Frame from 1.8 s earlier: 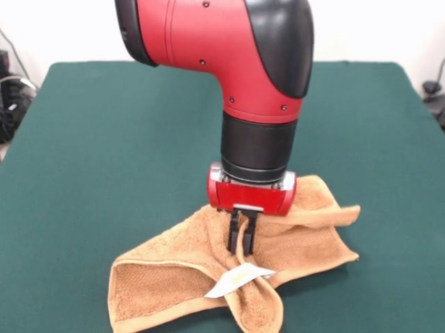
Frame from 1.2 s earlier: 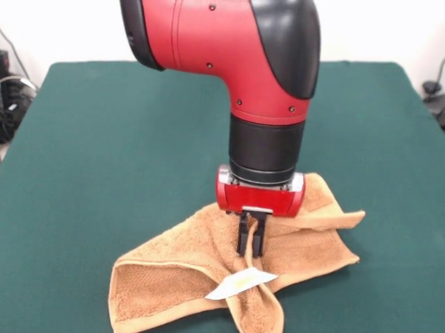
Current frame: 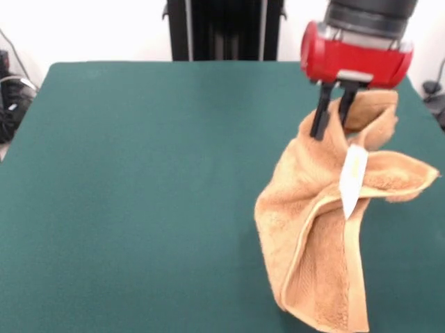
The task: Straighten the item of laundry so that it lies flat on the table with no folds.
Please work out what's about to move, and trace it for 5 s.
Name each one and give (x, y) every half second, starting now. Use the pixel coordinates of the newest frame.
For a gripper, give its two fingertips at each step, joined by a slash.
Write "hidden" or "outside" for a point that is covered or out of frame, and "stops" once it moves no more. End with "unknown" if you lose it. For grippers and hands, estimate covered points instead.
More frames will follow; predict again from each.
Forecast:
orange towel: (334, 201) (306, 194) (259, 205) (259, 190) (231, 164) (196, 193) (207, 237) (216, 244) stops
gripper: (327, 138)/(327, 138) (313, 124)/(313, 124) (269, 139)/(269, 139) (267, 136)/(267, 136) (240, 106)/(240, 106) (189, 134)/(189, 134) (211, 182)/(211, 182) (234, 208)/(234, 208) (240, 214)/(240, 214) (238, 215)/(238, 215) (250, 220)/(224, 215)

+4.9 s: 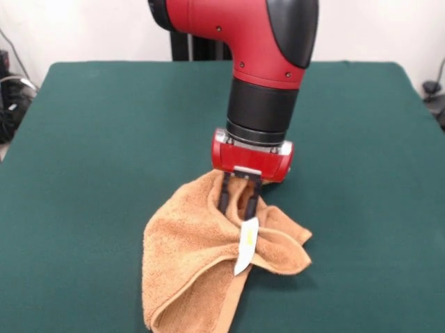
orange towel: (216, 246) (215, 247) (213, 249) (210, 253) (208, 256) stops
gripper: (240, 217)/(235, 216) (256, 221)/(227, 215) (257, 225)/(228, 218) (254, 240)/(225, 233) (254, 250)/(224, 243) (255, 245)/(225, 239) (249, 239)/(217, 232) (207, 238)/(176, 230) (212, 241)/(180, 233) (220, 242)/(188, 235) (248, 245)/(216, 238)

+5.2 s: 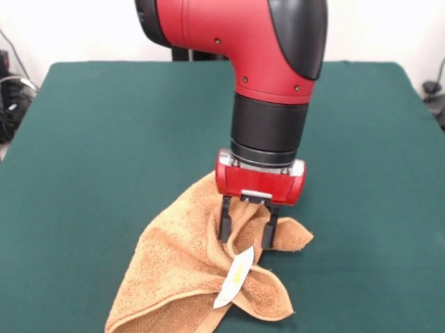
gripper: (262, 247)/(230, 241) (266, 257)/(235, 251) (265, 259)/(234, 253) (257, 260)/(225, 254) (247, 257)/(215, 251) (247, 252)/(212, 246) (247, 248)/(210, 241) (243, 247)/(207, 240) (210, 244)/(175, 237) (191, 250)/(158, 243) (203, 265)/(172, 259)

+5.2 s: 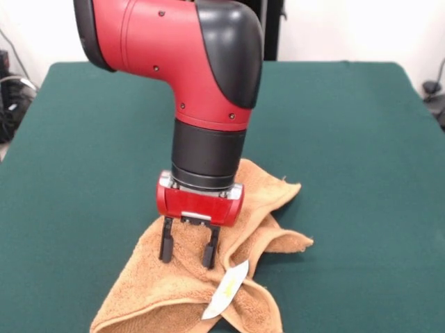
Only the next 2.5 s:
gripper: (204, 269)/(173, 263) (206, 269)/(175, 263) (207, 269)/(176, 263) (203, 268)/(203, 268) (204, 269)/(204, 269) (195, 251)/(195, 251)

